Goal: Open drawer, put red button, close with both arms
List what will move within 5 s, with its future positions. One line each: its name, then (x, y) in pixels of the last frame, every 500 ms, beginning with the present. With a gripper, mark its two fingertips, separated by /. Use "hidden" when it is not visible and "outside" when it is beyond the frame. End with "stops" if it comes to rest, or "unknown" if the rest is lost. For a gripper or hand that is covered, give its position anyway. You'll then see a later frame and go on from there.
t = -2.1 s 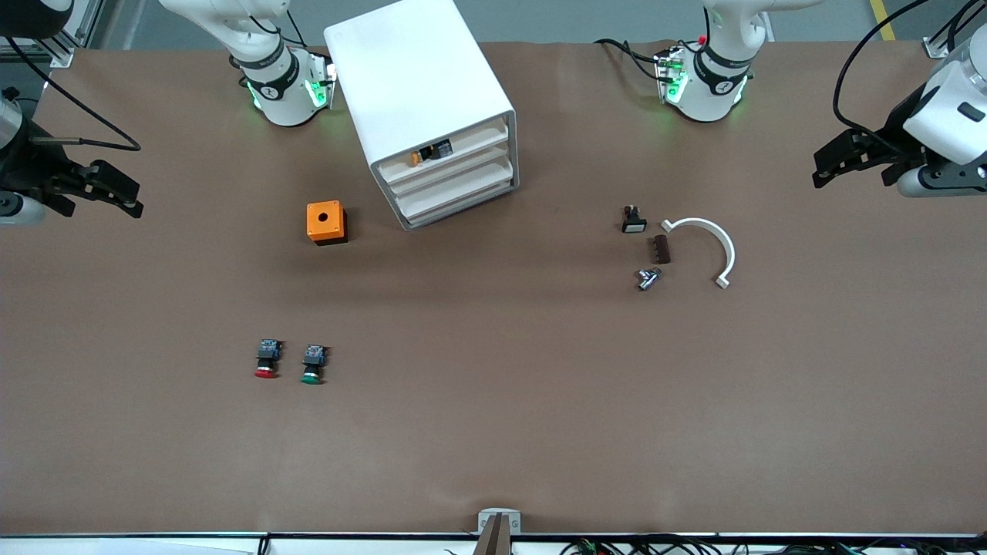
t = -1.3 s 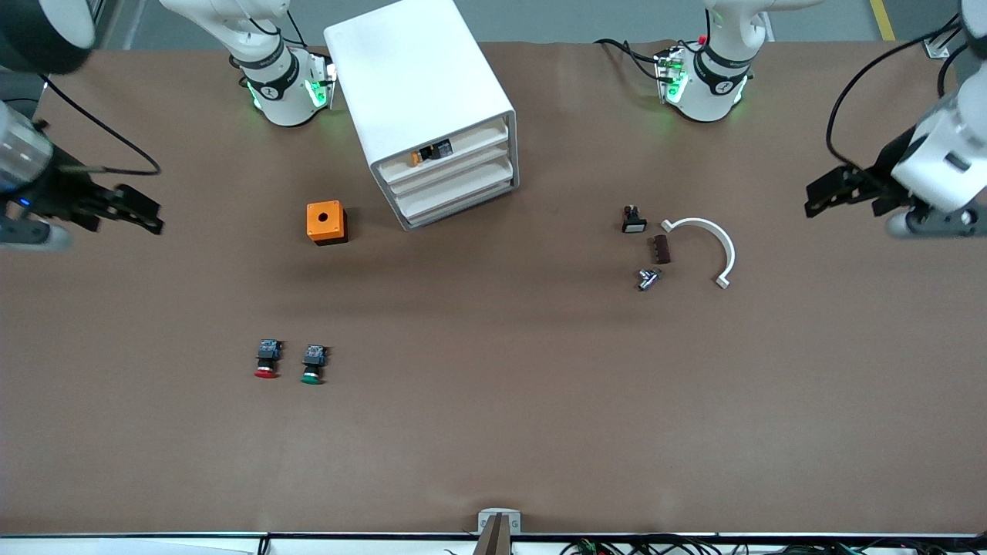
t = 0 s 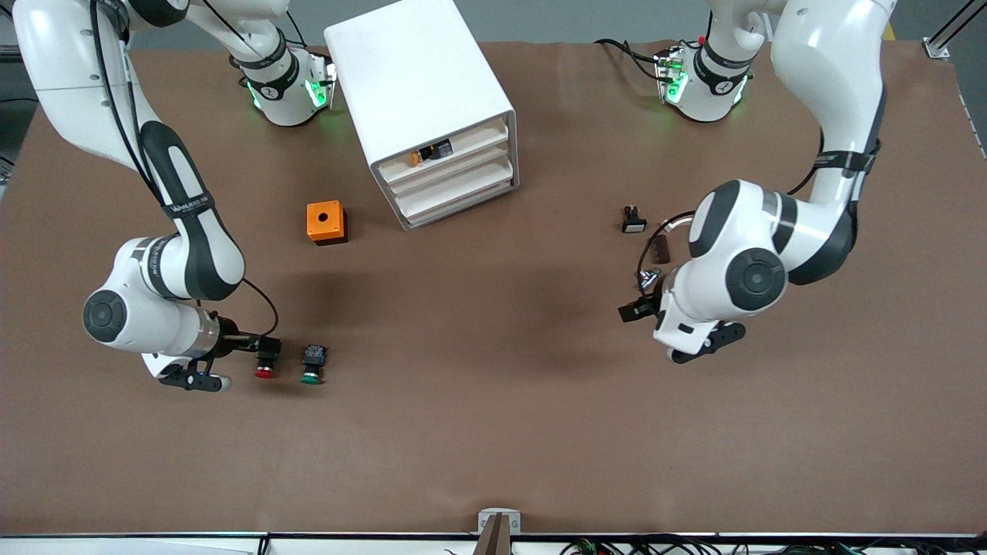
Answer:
red push button: (268, 359) (268, 359) (266, 347) (263, 335) (261, 323) (299, 301) (323, 279) (360, 251) (425, 227) (464, 219) (467, 229)
white drawer: (426, 122) (426, 122) (426, 122) (426, 122) (426, 122) (426, 122) (426, 122) (445, 163) (453, 182) stops
robot's left gripper: (628, 308)/(670, 289) (558, 286)/(589, 255) (510, 256)/(524, 215) (486, 234)/(479, 194) (481, 189)/(472, 162) (468, 171)/(462, 154) (465, 168)/(464, 163) (491, 216)/(490, 212) (502, 238)/(499, 222) (536, 275)/(531, 242) (586, 296)/(586, 255)
robot's right gripper: (238, 342)/(276, 347) (257, 349)/(278, 352) (253, 354)/(269, 356) (247, 336)/(263, 341) (253, 309)/(270, 317) (295, 287)/(311, 299) (323, 259)/(337, 274) (362, 234)/(373, 251) (433, 208)/(442, 225) (470, 203)/(477, 220) (471, 218)/(477, 235)

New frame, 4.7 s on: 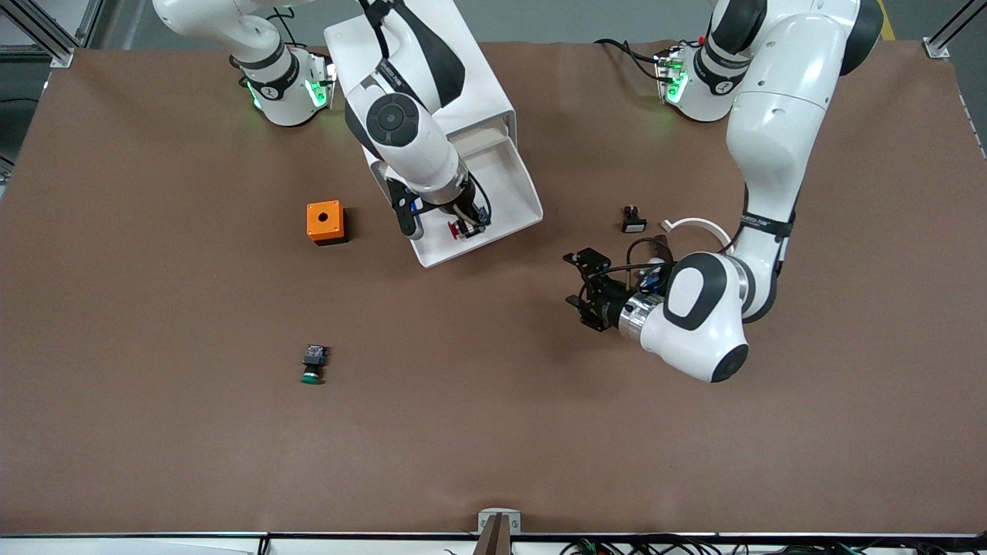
red push button: (467, 227) (467, 231) (467, 231) (467, 231) (467, 231) (467, 231) hidden hidden (440, 168) stops
white drawer: (453, 182) (453, 182) (453, 182) (453, 182) (453, 182) (453, 182) (439, 151) (426, 122) stops
robot's left gripper: (568, 293)/(565, 255) (588, 301)/(594, 257) (604, 308)/(621, 265) (549, 299)/(585, 272) (525, 291)/(566, 273) (487, 257)/(528, 243) (453, 217)/(493, 203) (438, 188)/(476, 173) (468, 225)/(507, 203) (603, 307)/(643, 275) (726, 305)/(778, 282)
robot's right gripper: (473, 212)/(479, 228) (465, 215)/(476, 245) (373, 240)/(396, 282) (255, 260)/(289, 292) (124, 237)/(169, 251) (84, 207)/(140, 217) (81, 207)/(139, 215) (63, 208)/(124, 217) stops

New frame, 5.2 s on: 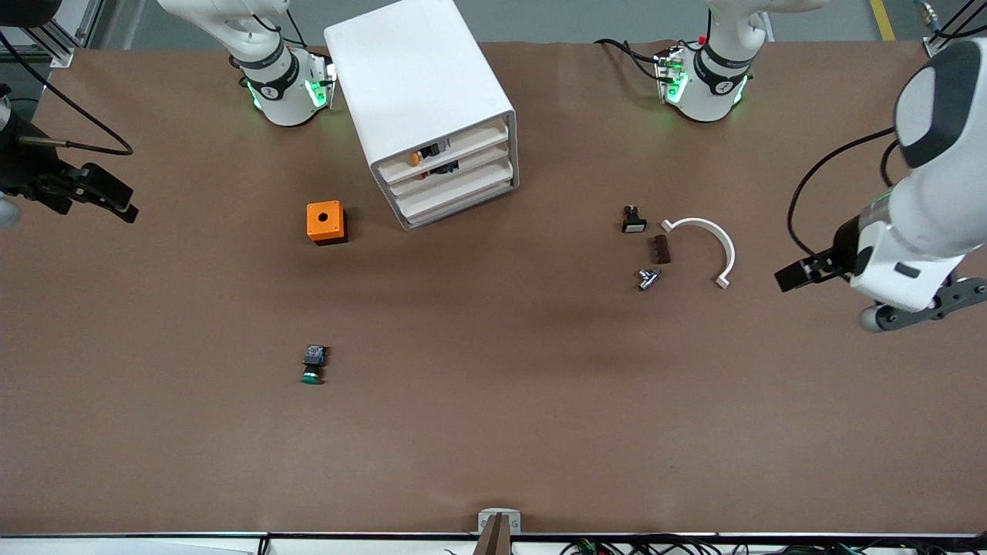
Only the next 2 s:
robot's left gripper: (781, 286)/(838, 266) (819, 241)/(885, 228) (834, 189)/(902, 179) (837, 181)/(904, 171) (828, 179)/(896, 169)

